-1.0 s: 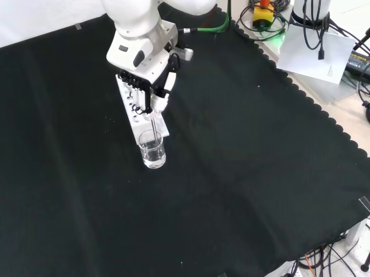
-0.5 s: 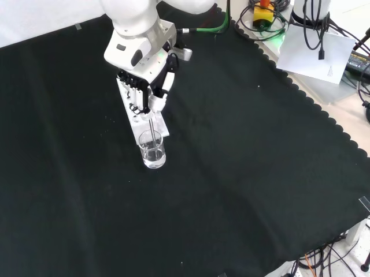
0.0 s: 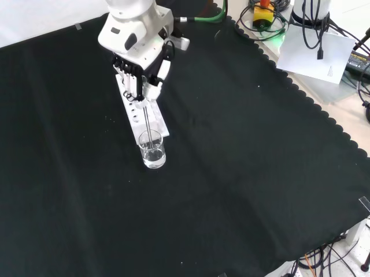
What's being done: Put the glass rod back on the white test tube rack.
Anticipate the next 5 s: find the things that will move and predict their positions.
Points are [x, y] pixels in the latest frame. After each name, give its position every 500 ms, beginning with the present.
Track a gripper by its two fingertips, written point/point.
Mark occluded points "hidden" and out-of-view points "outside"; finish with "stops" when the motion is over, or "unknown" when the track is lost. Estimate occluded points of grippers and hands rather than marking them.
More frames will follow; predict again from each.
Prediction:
glass rod: [148, 123] [139, 99] [128, 71] [118, 43] [118, 42] [117, 43] [118, 50] [119, 58] [120, 65] stops
white and black robot gripper: [140, 105]/[151, 99] [131, 76]/[142, 71] [120, 45]/[131, 40] [108, 16]/[120, 13] [108, 14]/[119, 12] [105, 15]/[116, 13] [106, 25]/[117, 22] [107, 35]/[117, 32] [107, 43]/[117, 40] stops

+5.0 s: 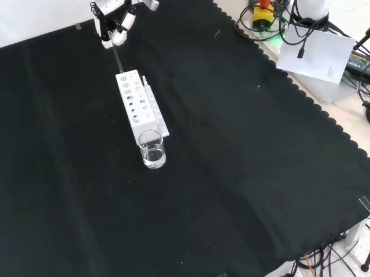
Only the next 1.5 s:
white and black robot gripper: [109, 46]/[119, 42] [110, 48]/[120, 44] [103, 46]/[124, 42] [100, 38]/[121, 34]

